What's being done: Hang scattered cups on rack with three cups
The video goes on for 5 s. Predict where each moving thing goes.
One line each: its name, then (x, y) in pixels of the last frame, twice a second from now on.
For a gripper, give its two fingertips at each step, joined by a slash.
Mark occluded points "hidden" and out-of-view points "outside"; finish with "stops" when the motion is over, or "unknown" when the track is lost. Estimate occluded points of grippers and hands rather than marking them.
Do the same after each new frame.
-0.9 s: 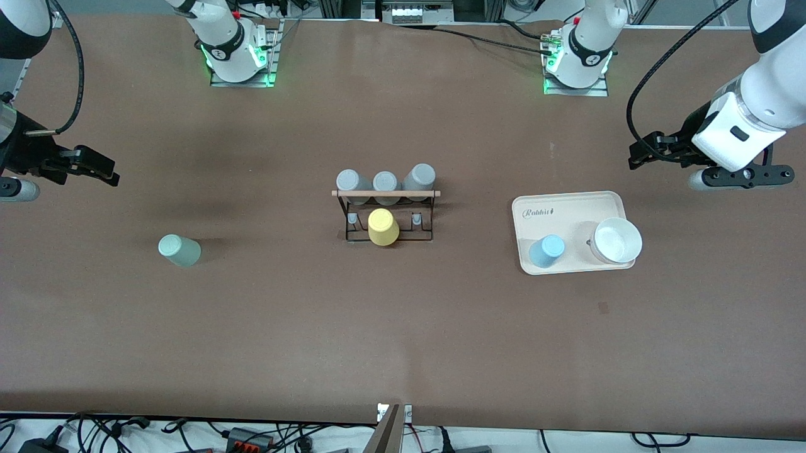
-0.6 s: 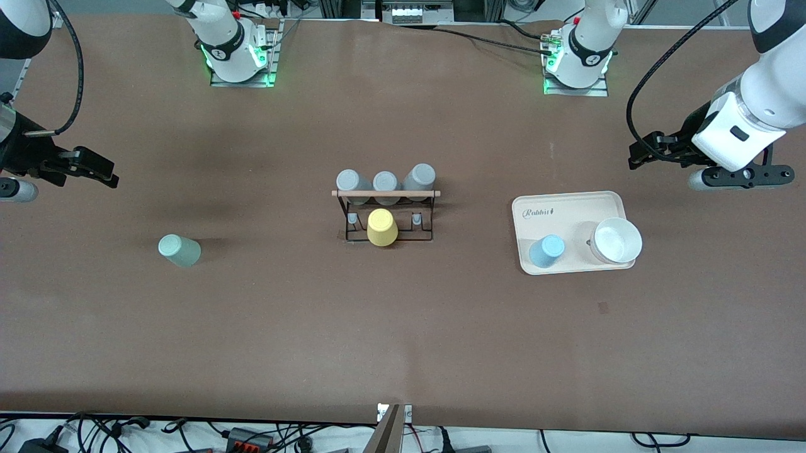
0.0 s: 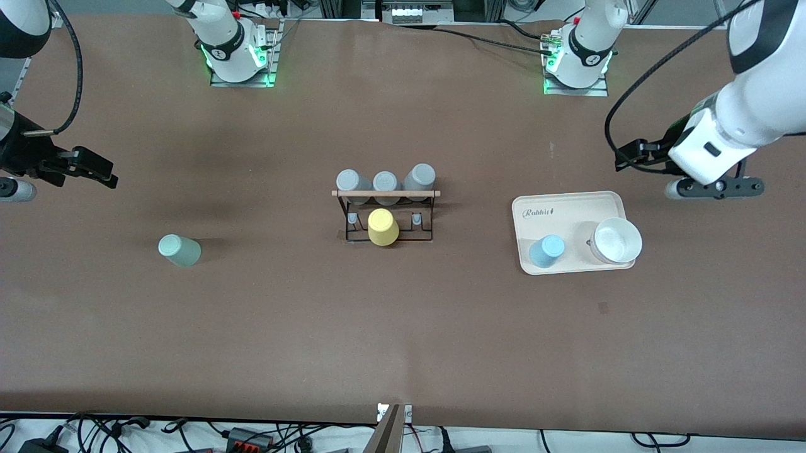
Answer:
light blue cup: (547, 250) (547, 250) (547, 250) (547, 250) (546, 250) (544, 253) (520, 263) (444, 232) (421, 223) hidden hidden
robot's left gripper: (617, 167)/(663, 167) (570, 222)/(609, 223) (550, 235)/(586, 235) (534, 241)/(568, 243) (530, 244)/(564, 246) (533, 245)/(556, 248) (512, 250)/(538, 258) (429, 212)/(456, 221) (417, 206)/(443, 214) (404, 200)/(429, 208) (403, 208)/(428, 215)
robot's right gripper: (65, 182)/(113, 184) (64, 182)/(112, 184) (63, 185)/(112, 187) (80, 192)/(126, 194) (115, 225)/(156, 225) (143, 246)/(179, 244) (154, 246)/(189, 243) (161, 247)/(185, 244) (153, 250)/(178, 247) (143, 247)/(171, 243) (163, 234)/(191, 232)

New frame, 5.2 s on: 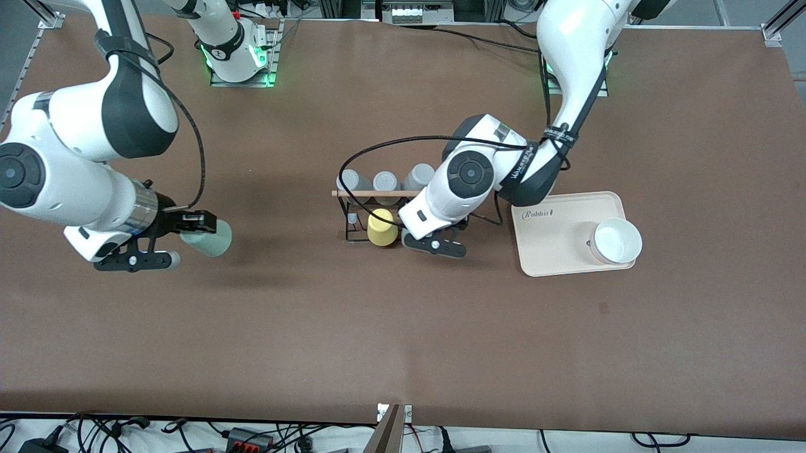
pale green cup: (206, 235) (255, 226) (310, 227) (333, 227) (352, 228) stops
robot's left gripper: (408, 218)/(442, 226) (506, 253)/(546, 250) (628, 223)/(669, 209) (614, 194)/(657, 183) (625, 182)/(669, 172) (639, 175)/(685, 164) stops
robot's right gripper: (184, 229)/(212, 228) (233, 216)/(261, 216) (292, 213)/(319, 216) (322, 215)/(348, 219) (332, 215)/(358, 218) (338, 218)/(363, 221) (339, 219)/(363, 222) (321, 223)/(359, 228) (235, 228)/(278, 237) (120, 218)/(166, 225) (71, 192)/(118, 198)

